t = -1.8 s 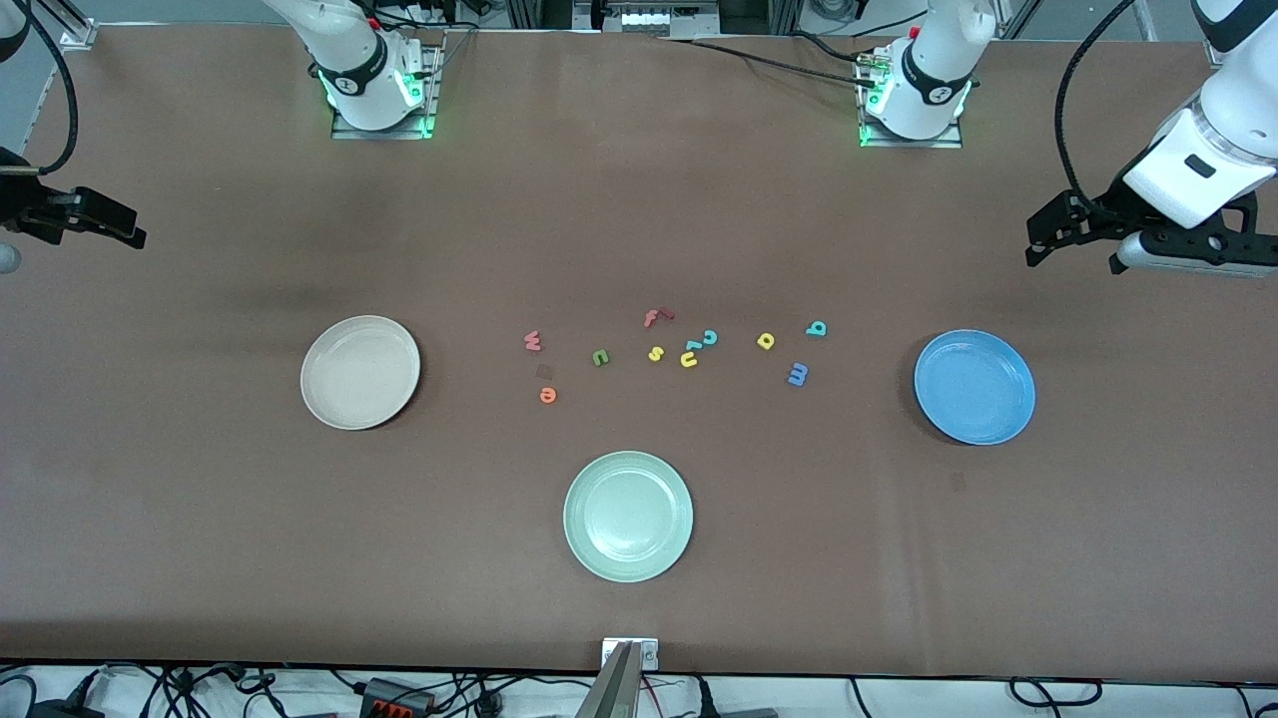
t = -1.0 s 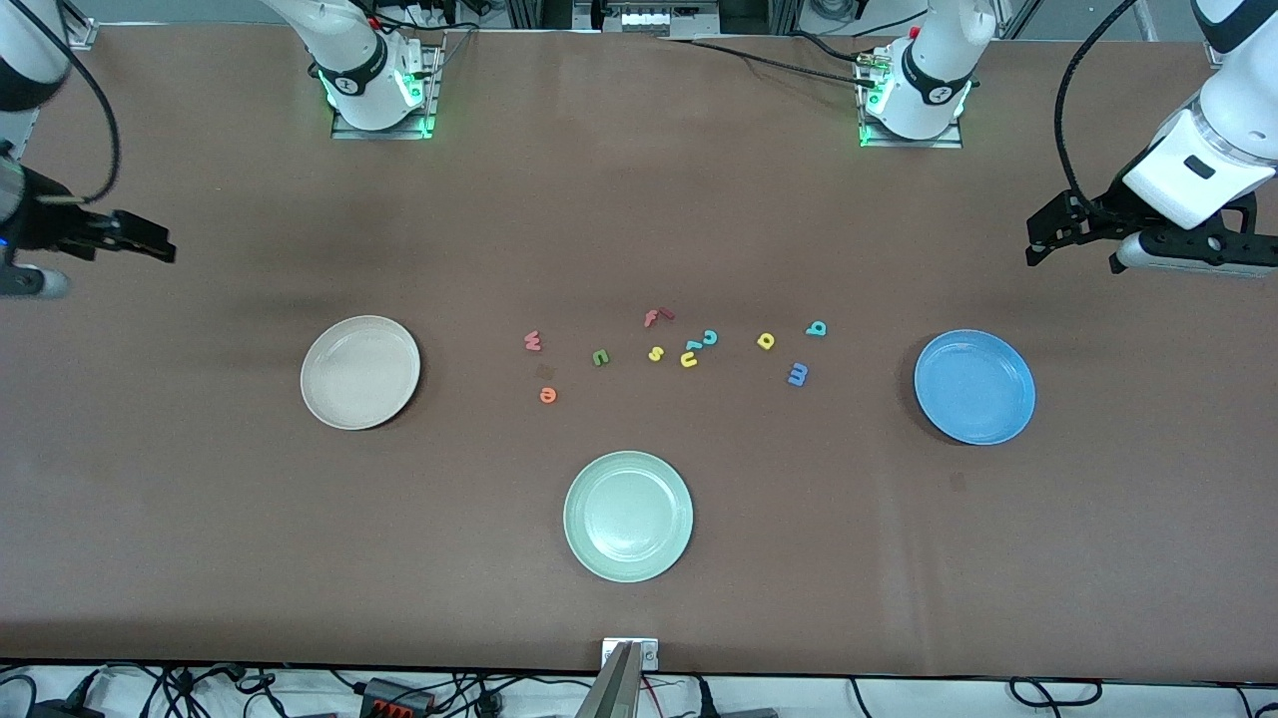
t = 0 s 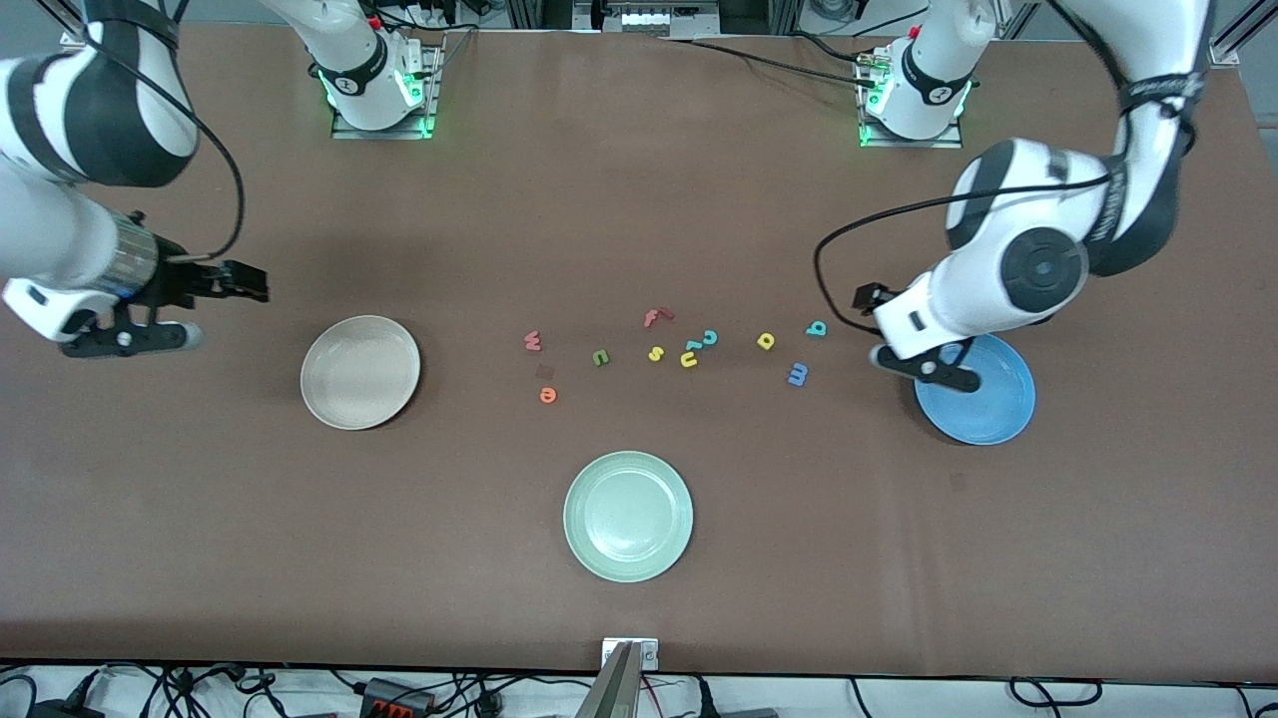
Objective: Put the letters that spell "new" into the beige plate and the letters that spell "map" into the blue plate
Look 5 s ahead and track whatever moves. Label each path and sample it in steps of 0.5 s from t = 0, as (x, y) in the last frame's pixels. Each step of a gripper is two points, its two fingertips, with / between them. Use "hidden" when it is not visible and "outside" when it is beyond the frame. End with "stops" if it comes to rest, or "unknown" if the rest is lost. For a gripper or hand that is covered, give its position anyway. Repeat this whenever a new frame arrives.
red letter w: (531, 341) (531, 341) hidden hidden hidden hidden hidden hidden hidden (377, 379) (377, 379)
blue letter m: (797, 373) hidden hidden hidden hidden hidden hidden hidden hidden (934, 379) (934, 379)
robot's left gripper: (868, 309)/(927, 327) (790, 342)/(842, 365) (767, 354)/(814, 377) (774, 365)/(807, 381) (788, 373)/(801, 380) (865, 370)/(881, 375) (939, 379)/(955, 383) (916, 376)/(951, 386) (802, 339)/(855, 353) (743, 324)/(789, 346) (745, 328)/(784, 350)
robot's right gripper: (195, 302)/(262, 296) (345, 340)/(404, 327) (451, 353)/(505, 343) (502, 347)/(552, 341) (517, 343)/(553, 339) (525, 343)/(544, 341) (494, 363)/(509, 363) (366, 382)/(381, 384) (360, 377)/(384, 380) (382, 404)/(437, 403) (484, 401)/(535, 398)

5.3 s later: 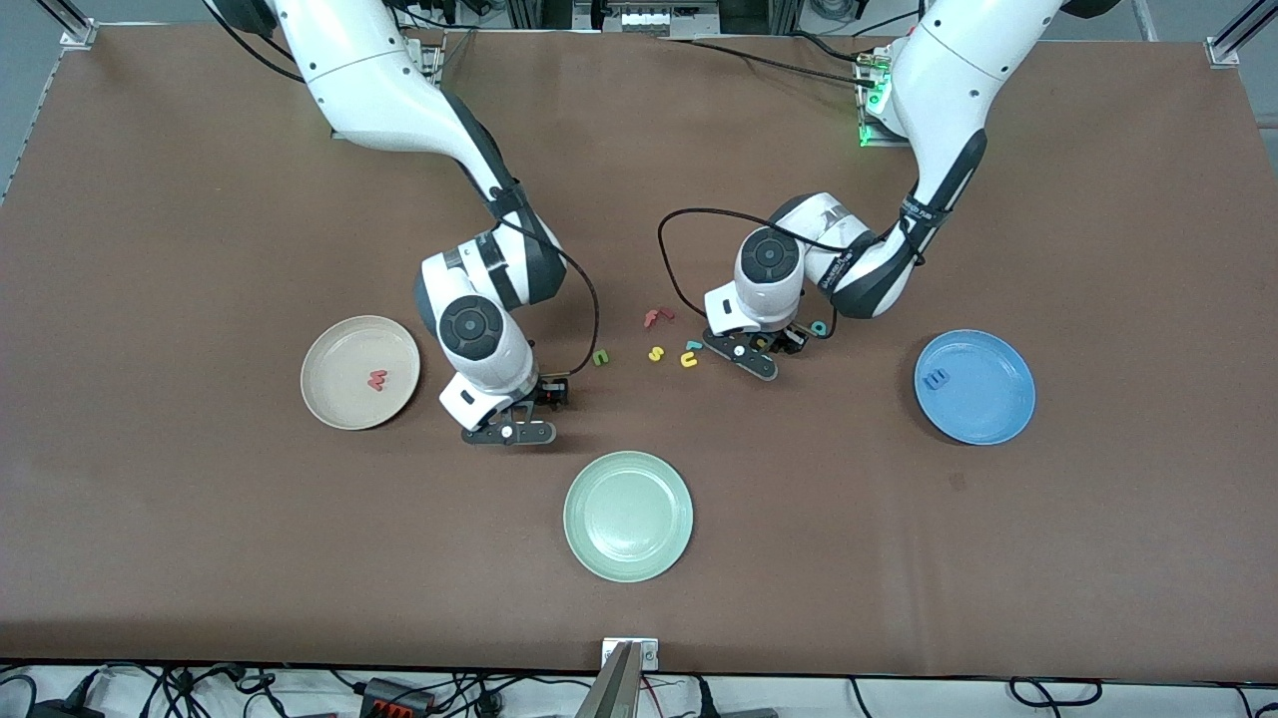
yellow letter a: (765, 341) hidden hidden hidden hidden hidden (952, 355) stops
robot's left gripper: (752, 334)/(776, 347) (785, 346)/(800, 352) (885, 367)/(901, 374) (968, 363)/(984, 367) (917, 347)/(965, 364) (813, 312)/(863, 333) (799, 308)/(843, 326) (806, 315)/(838, 329) (812, 322)/(840, 334) (820, 329)/(834, 335) (871, 344)/(886, 350)
robot's right gripper: (510, 406)/(553, 405) (535, 401)/(570, 401) (535, 399)/(568, 400) (542, 400)/(557, 401) (495, 400)/(511, 401) (380, 378)/(397, 380) (339, 374)/(355, 374) (343, 390)/(391, 388) (485, 373)/(537, 362) (548, 361)/(595, 350) (582, 354)/(619, 343)

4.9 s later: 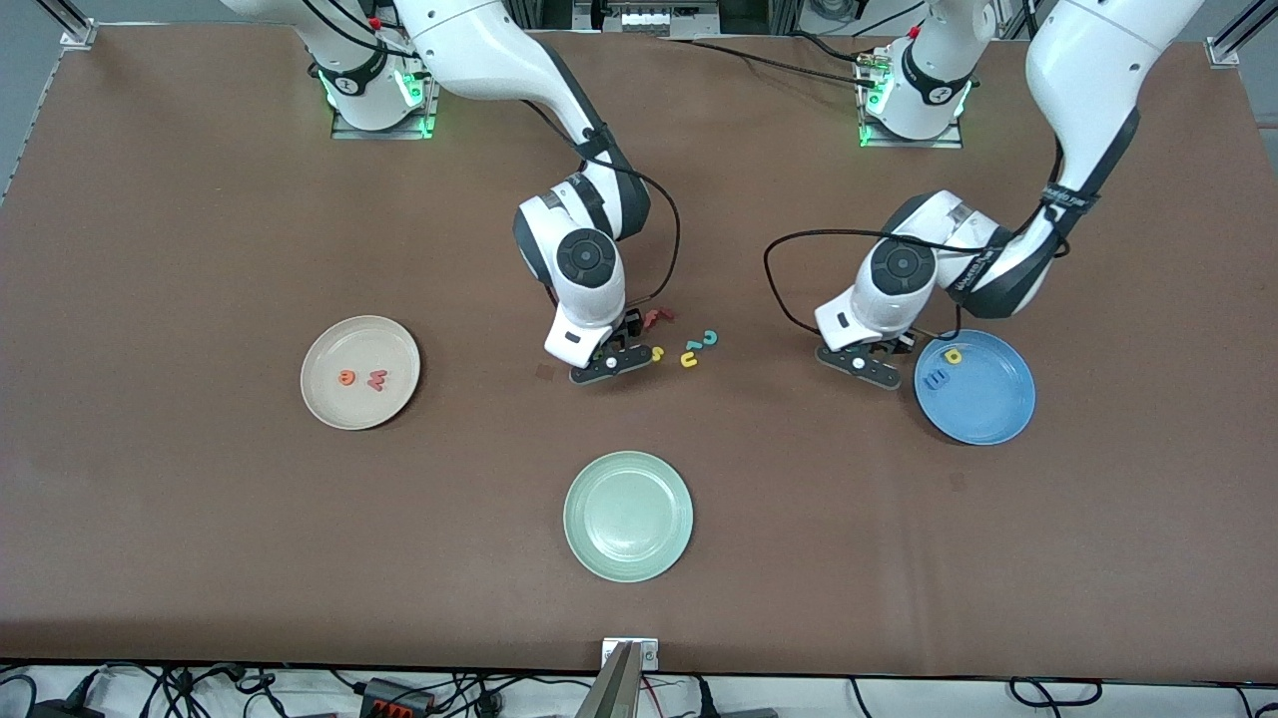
robot's left gripper: (859, 342)/(874, 348) (947, 360)/(963, 366) (942, 362)/(986, 376) (949, 368)/(1011, 387) (1011, 343)/(1088, 356) (1052, 313)/(1132, 315) (1042, 303)/(1121, 302) (1042, 291)/(1121, 292) (1053, 261)/(1134, 265) stops
robot's right gripper: (581, 354)/(619, 342) (591, 361)/(624, 350) (591, 362)/(621, 353) (594, 367)/(608, 363) (509, 383)/(525, 382) (388, 364)/(404, 363) (368, 349)/(387, 348) (329, 357)/(385, 356) (287, 369)/(350, 370) (259, 381)/(323, 388) (107, 342)/(180, 350)

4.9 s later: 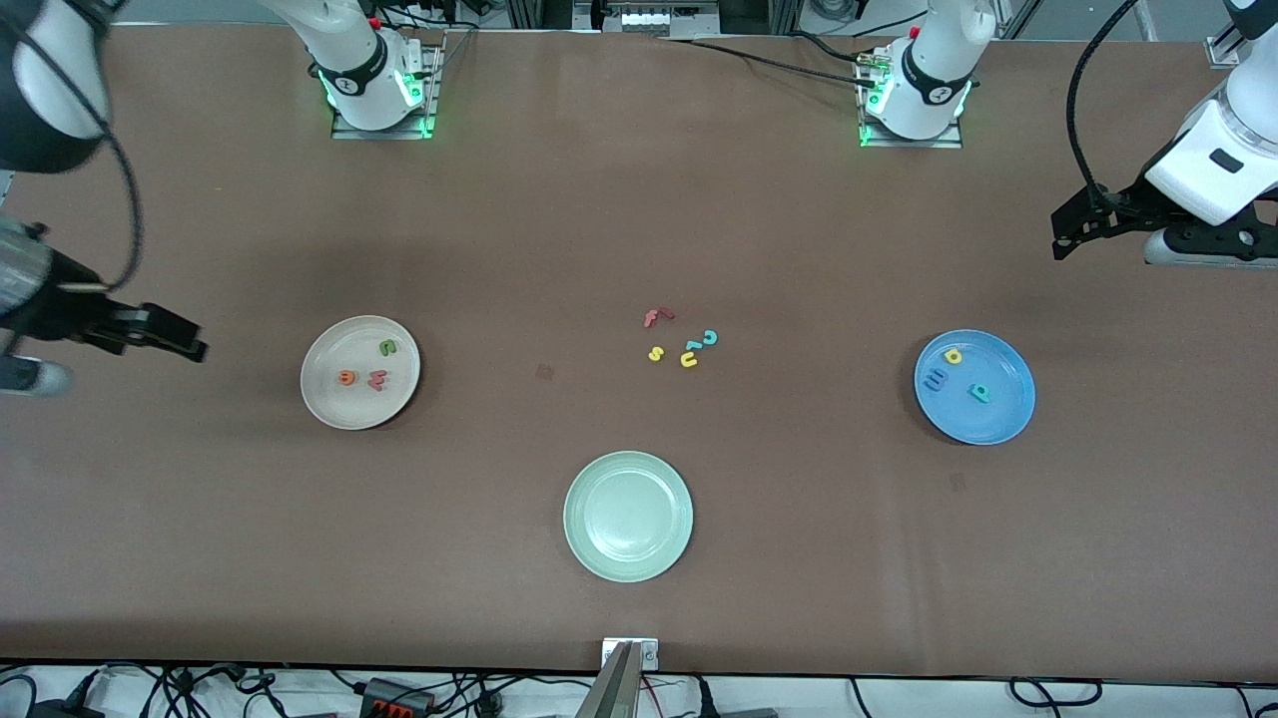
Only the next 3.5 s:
robot's right gripper: (130, 348)/(202, 355) (23, 307)/(101, 315) (52, 275)/(129, 281) (63, 239)/(139, 246) stops

